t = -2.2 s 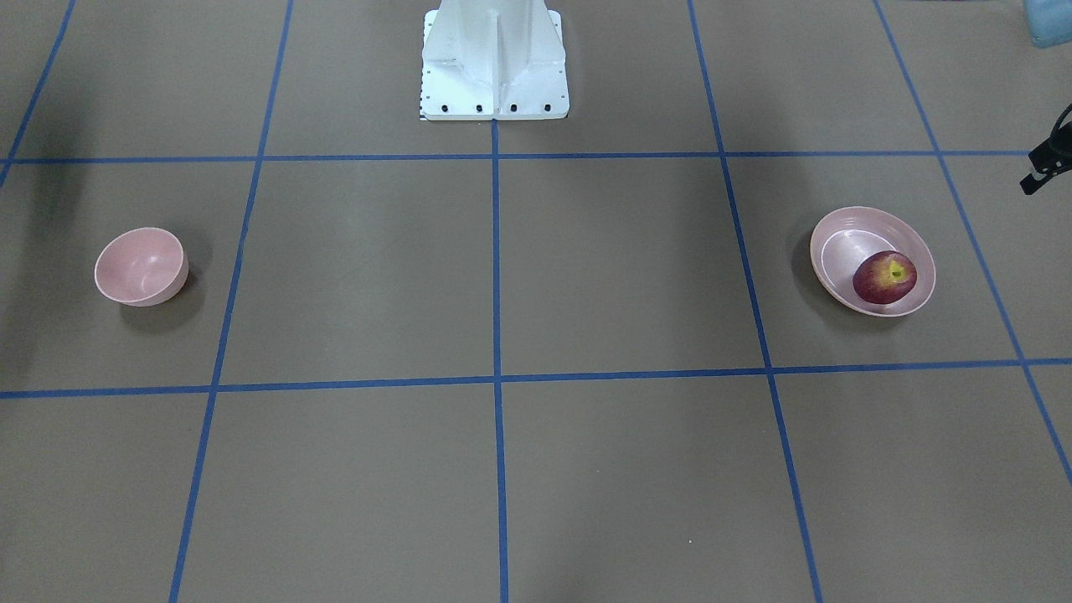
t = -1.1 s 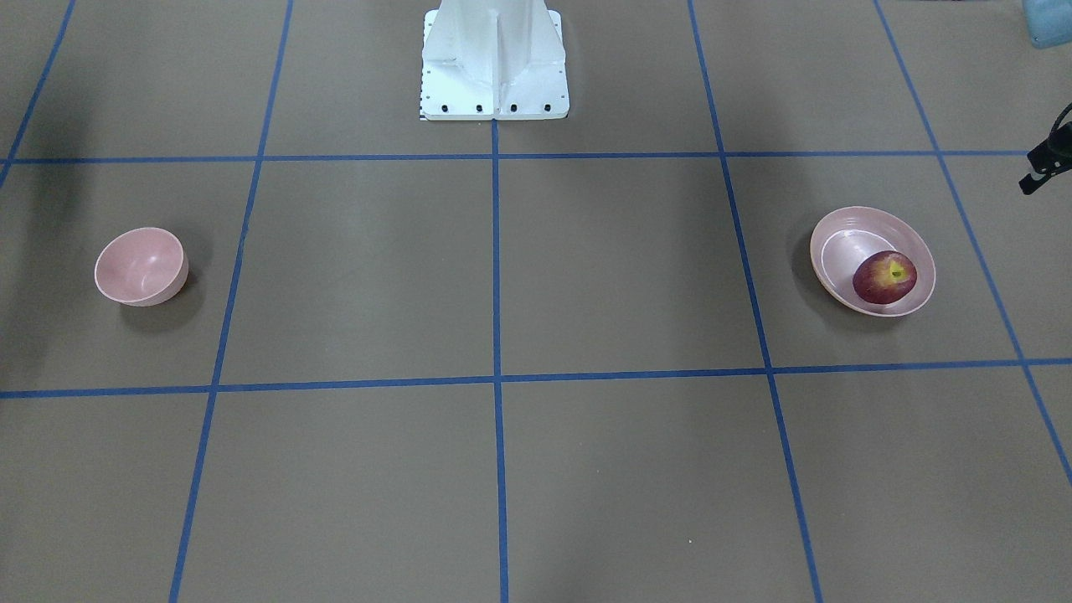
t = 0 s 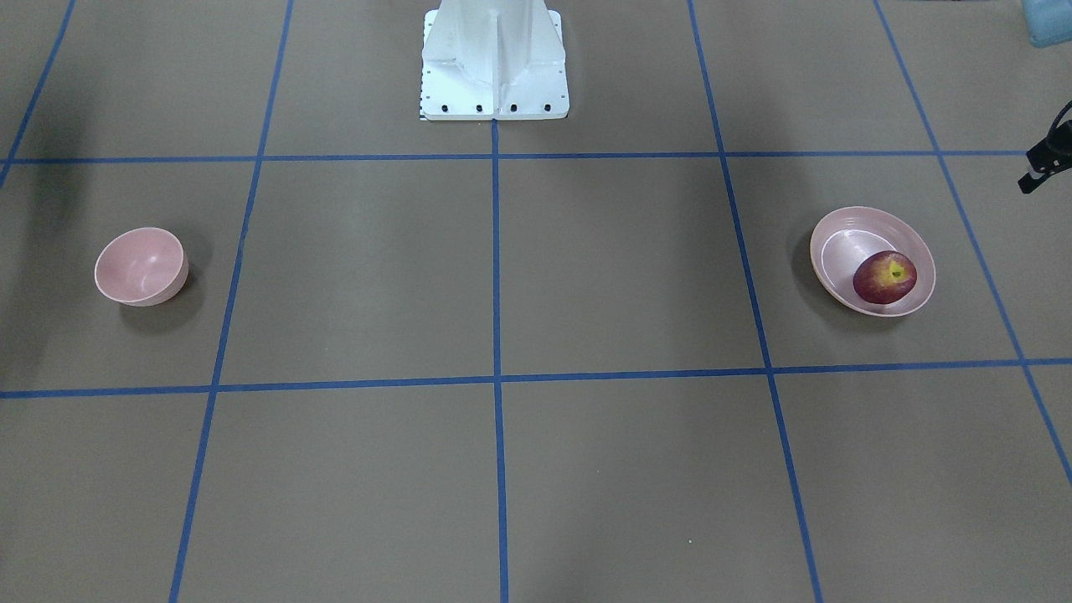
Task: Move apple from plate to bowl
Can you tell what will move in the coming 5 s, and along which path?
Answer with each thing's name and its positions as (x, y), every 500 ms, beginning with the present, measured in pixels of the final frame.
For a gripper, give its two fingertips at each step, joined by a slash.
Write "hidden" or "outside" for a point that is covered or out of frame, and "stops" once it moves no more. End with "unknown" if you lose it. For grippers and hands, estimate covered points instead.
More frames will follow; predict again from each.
small pink bowl: (141, 266) (141, 266) (141, 266) (141, 266) (141, 266) (141, 266) (141, 266) (149, 265) (208, 269) (314, 277) (421, 286)
robot's right gripper: outside outside outside (5, 239)/outside (70, 257)/(9, 269) (121, 268)/(65, 282) (126, 280)/(90, 290) (118, 279)/(116, 280) (146, 265)/(143, 266) (282, 262)/(280, 262) (411, 272)/(409, 272)

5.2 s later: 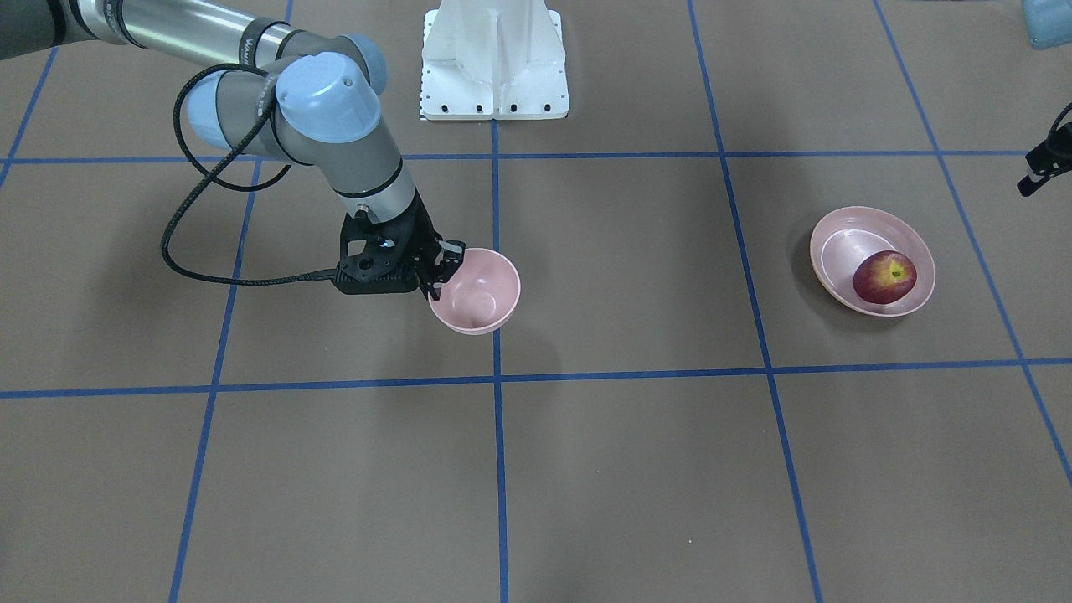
small pink bowl: (474, 290) (481, 307) (488, 324) (494, 340) stops
robot's left gripper: outside/(1023, 192) outside/(1023, 190) outside/(1023, 190) outside/(1023, 190) outside/(1023, 191) outside/(1023, 192) (1070, 224)/(1007, 216) (1013, 248)/(954, 243) (991, 250)/(934, 246) (968, 257)/(910, 252) (949, 269)/(891, 264)
robot's right gripper: (433, 290)/(431, 290) (446, 319)/(444, 319) (454, 332)/(452, 332) (455, 336)/(452, 336) (473, 330)/(431, 329) (305, 297)/(241, 302) (37, 251)/outside outside outside outside outside

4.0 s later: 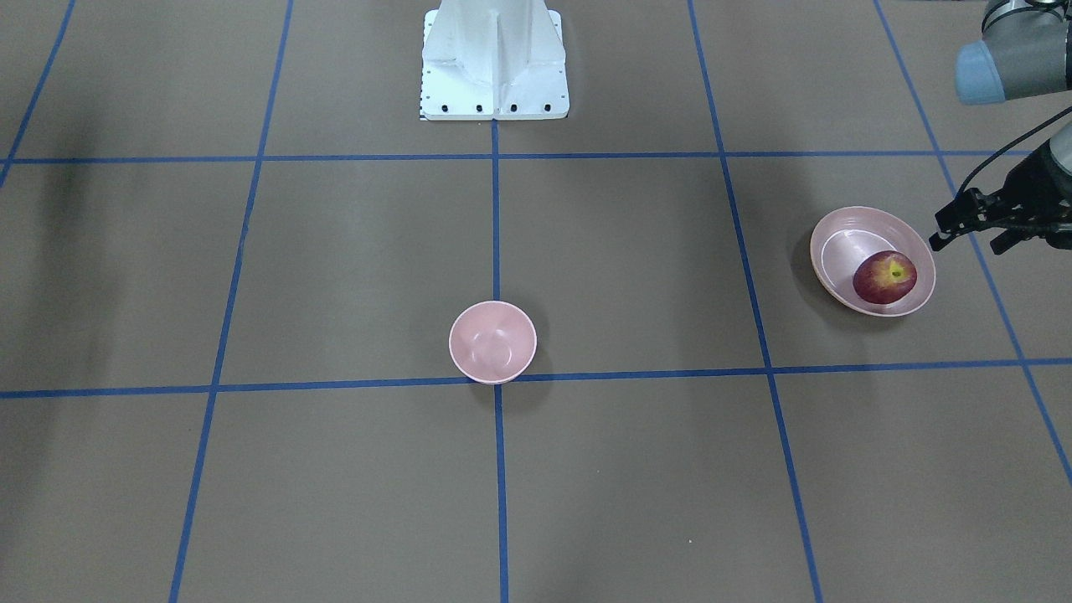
red apple: (884, 276) (884, 276) (884, 276) (884, 276) (884, 276) (884, 276) (874, 274) (791, 280) (653, 293) (529, 308) (500, 333)
robot's left gripper: (990, 250)/(933, 246) (966, 258)/(907, 253) (948, 269)/(890, 264) (921, 270)/(865, 266) (912, 275)/(857, 272) (910, 279)/(857, 277) (896, 276)/(850, 274) (844, 272)/(790, 270) (675, 274)/(618, 273) (550, 300)/(493, 305) (519, 323)/(466, 331)

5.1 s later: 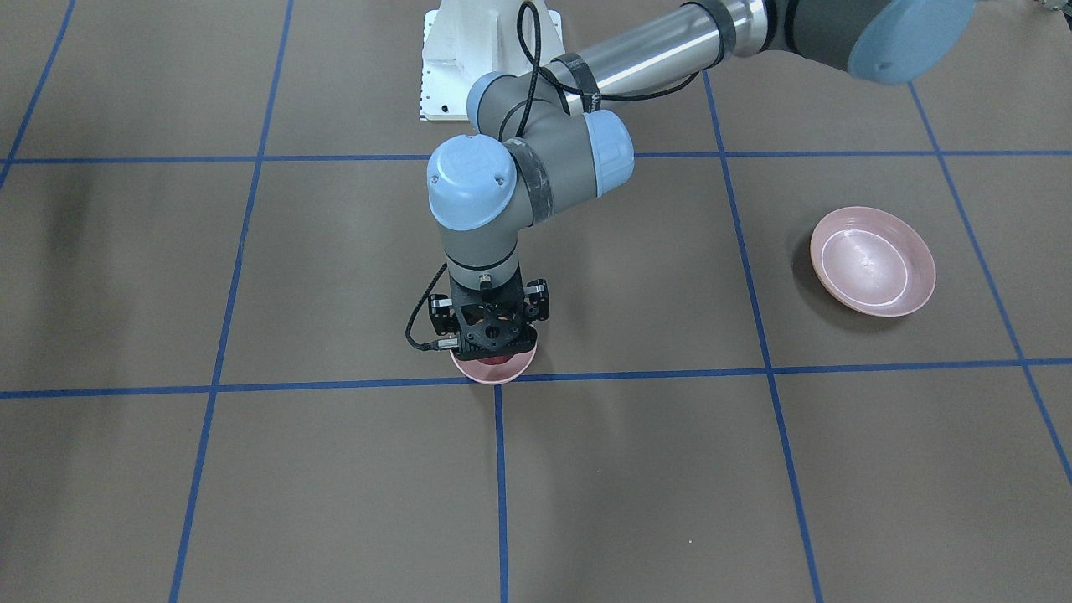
robot's left gripper: (522, 328)/(469, 335) (528, 336)/(477, 343) (530, 332)/(469, 341) (534, 320)/(471, 328) (703, 273)/(639, 272) (932, 230)/(861, 221) (1061, 228)/(988, 214) outside/(1013, 217) (1066, 226)/(1003, 216) (1070, 225)/(1008, 217) outside/(1024, 204)

